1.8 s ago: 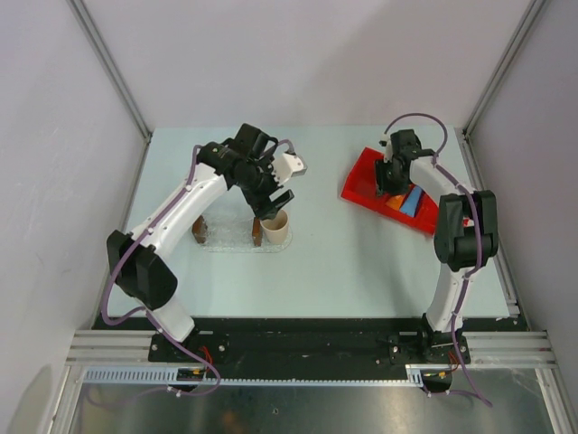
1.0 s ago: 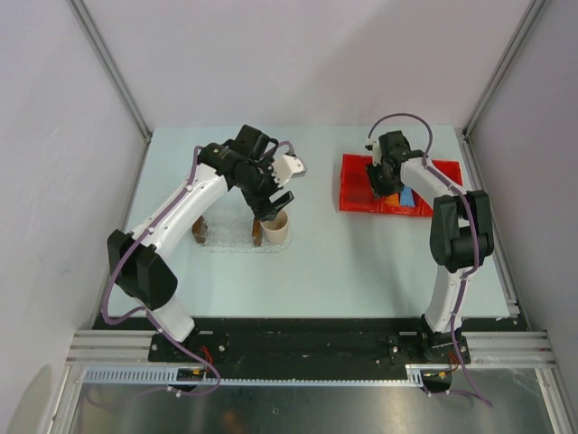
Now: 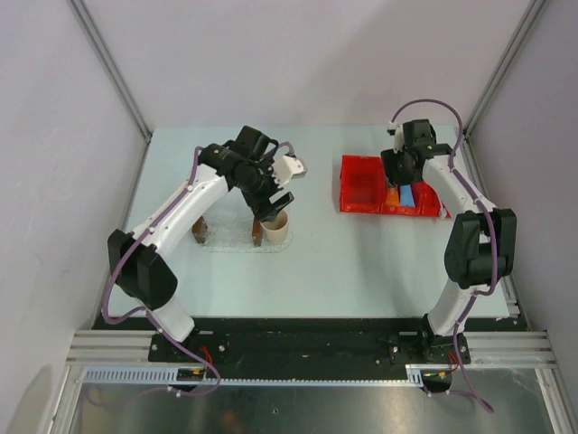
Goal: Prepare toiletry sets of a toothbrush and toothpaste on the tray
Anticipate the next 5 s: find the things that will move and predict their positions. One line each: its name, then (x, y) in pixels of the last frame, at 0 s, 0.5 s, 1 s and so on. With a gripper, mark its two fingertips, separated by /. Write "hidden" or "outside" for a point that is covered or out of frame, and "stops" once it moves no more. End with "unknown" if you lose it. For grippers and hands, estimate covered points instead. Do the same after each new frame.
orange toothpaste tube: (392, 188) (392, 188) (392, 188) (392, 188) (391, 187) (391, 187) (393, 187) (395, 184) (393, 176) (374, 182) (353, 190)
robot's left gripper: (263, 195)/(275, 219) (263, 196)/(275, 220) (263, 196)/(275, 220) (263, 196)/(275, 220) (263, 196)/(275, 220) (264, 196)/(276, 220) (264, 197)/(276, 221) (265, 196)/(276, 220) (281, 177)/(292, 202) (310, 164)/(320, 195) (325, 169)/(327, 202)
robot's right gripper: (389, 186)/(406, 182) (390, 189)/(405, 187) (388, 191)/(402, 188) (387, 190)/(398, 188) (387, 191)/(398, 190) (387, 191)/(395, 190) (390, 189)/(396, 188) (393, 185)/(398, 184) (394, 177)/(397, 177) (370, 180)/(372, 180) (348, 188)/(349, 188)

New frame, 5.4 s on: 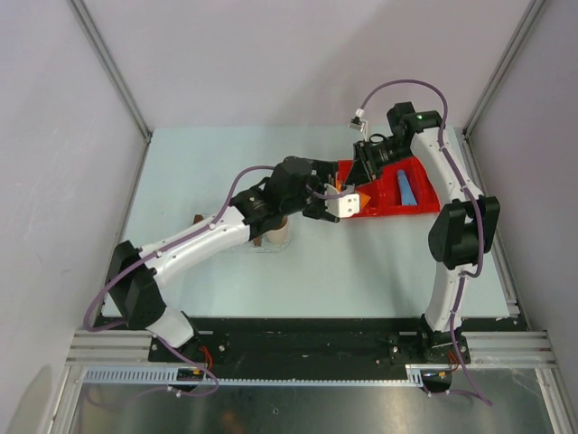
orange toothpaste tube: (350, 192) (348, 194) (348, 199) (347, 200) (346, 200) (332, 187) (325, 175) (330, 171) (332, 164) (330, 160) (316, 153)
robot's left gripper: (328, 165)/(329, 198) (326, 176)/(326, 205) (322, 179)/(322, 196) (322, 183)/(322, 194) (319, 191)/(320, 201) (315, 189)/(318, 200) (318, 189)/(321, 199) (327, 188)/(328, 197) (328, 188)/(329, 196) (328, 187)/(329, 195) (319, 177)/(320, 184)
robot's right gripper: (342, 190)/(343, 189) (339, 192)/(340, 191) (340, 196)/(341, 196) (339, 197)/(340, 197) (340, 192)/(344, 189) (375, 159)/(380, 155) (354, 177)/(355, 163) (338, 183)/(338, 159) (320, 184)/(320, 162) (315, 182)/(315, 167) (314, 179)/(315, 160)

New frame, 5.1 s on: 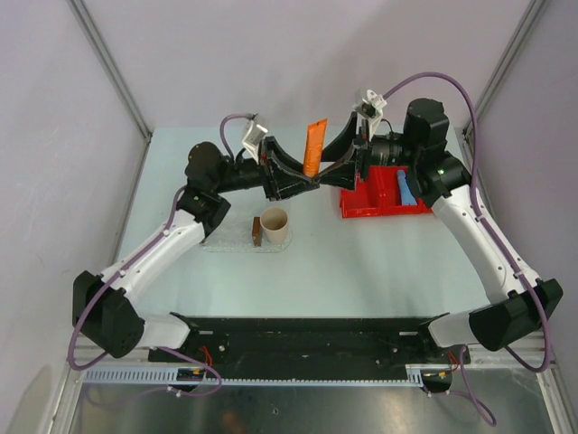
orange toothpaste tube: (313, 152) (312, 150) (311, 147) (312, 148) (313, 153) (308, 167) (304, 181) (302, 188) (301, 188) (291, 188) (247, 187)
robot's left gripper: (318, 175)/(319, 183) (318, 175)/(319, 182) (319, 173)/(319, 181) (317, 172)/(319, 190) (289, 154)/(300, 179) (277, 136)/(291, 166) (284, 154)/(296, 179) (296, 168)/(302, 179) (300, 176)/(300, 176) (296, 178)/(296, 178) (251, 177)/(251, 177)
robot's right gripper: (313, 177)/(315, 158) (310, 167)/(311, 150) (304, 166)/(303, 160) (305, 162)/(305, 161) (311, 163)/(311, 162) (306, 191)/(306, 190) (301, 196)/(301, 195) (301, 197)/(302, 196) (302, 198)/(303, 195) (299, 208)/(306, 187) (307, 199)/(317, 178)

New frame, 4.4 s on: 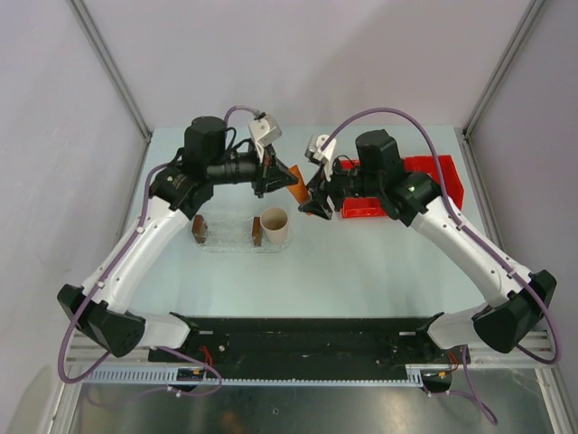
orange toothpaste tube: (299, 188) (254, 187) (216, 199) (210, 207) (207, 204) (206, 206) (204, 208) stops
robot's left gripper: (298, 179)/(298, 179) (260, 176)/(260, 176) (218, 193)/(218, 193) (212, 199)/(212, 199) (207, 198)/(207, 198) (206, 200)/(206, 200) (206, 203)/(206, 203) stops
robot's right gripper: (299, 207)/(305, 188) (306, 201)/(315, 179) (316, 201)/(326, 181) (320, 203)/(330, 184) stops

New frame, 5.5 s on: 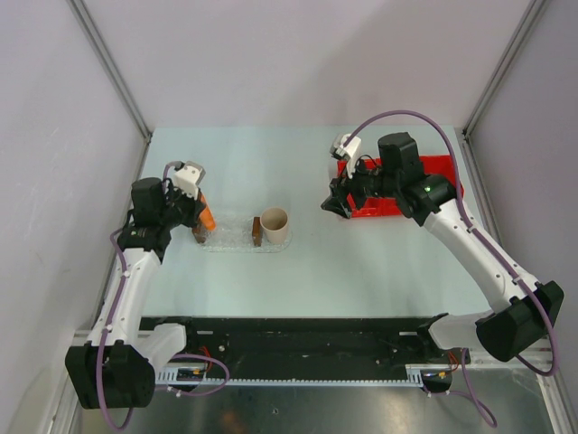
robot's left gripper: (203, 204)/(203, 204) (202, 204)/(202, 204) (202, 204)/(202, 204) (202, 204)/(202, 204) (204, 205)/(204, 205) (205, 206)/(205, 206) (206, 209)/(206, 209) (206, 209)/(207, 210) (205, 208)/(209, 210) (193, 200)/(213, 209) (185, 184)/(211, 196)
robot's right gripper: (322, 205)/(333, 186) (323, 206)/(333, 187) (323, 206)/(333, 187) (323, 206)/(333, 187) (323, 206)/(334, 187) (323, 206)/(334, 187) (324, 206)/(334, 187) (324, 206)/(334, 187) (324, 205)/(334, 187) (325, 204)/(336, 186) (364, 182)/(381, 171)

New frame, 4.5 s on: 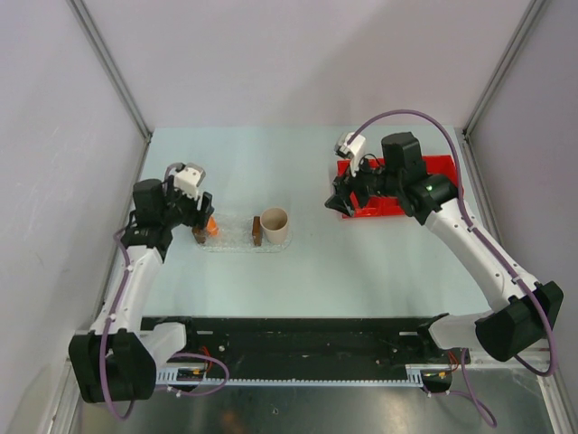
blue toothpaste tube: hidden (406, 189) (406, 189) (406, 189) (404, 189) (403, 188) (402, 186) (401, 183) (400, 175) (376, 172) (334, 178)
robot's left gripper: (191, 198)/(213, 208) (185, 182)/(212, 195) (189, 183)/(215, 197) (189, 184)/(216, 198) (192, 187)/(217, 201) (192, 189)/(218, 203) (193, 190)/(219, 203) (194, 190)/(219, 204) (201, 191)/(224, 206) (242, 180)/(260, 202) (281, 169)/(292, 201)
robot's right gripper: (326, 203)/(338, 184) (373, 181)/(391, 172) (396, 189)/(414, 183) (396, 196)/(412, 188) (397, 197)/(411, 189) (400, 195)/(405, 192) (400, 193)/(403, 191) (398, 187)/(400, 186) (403, 182)/(405, 181) (389, 160)/(390, 160) (345, 178)/(346, 177)

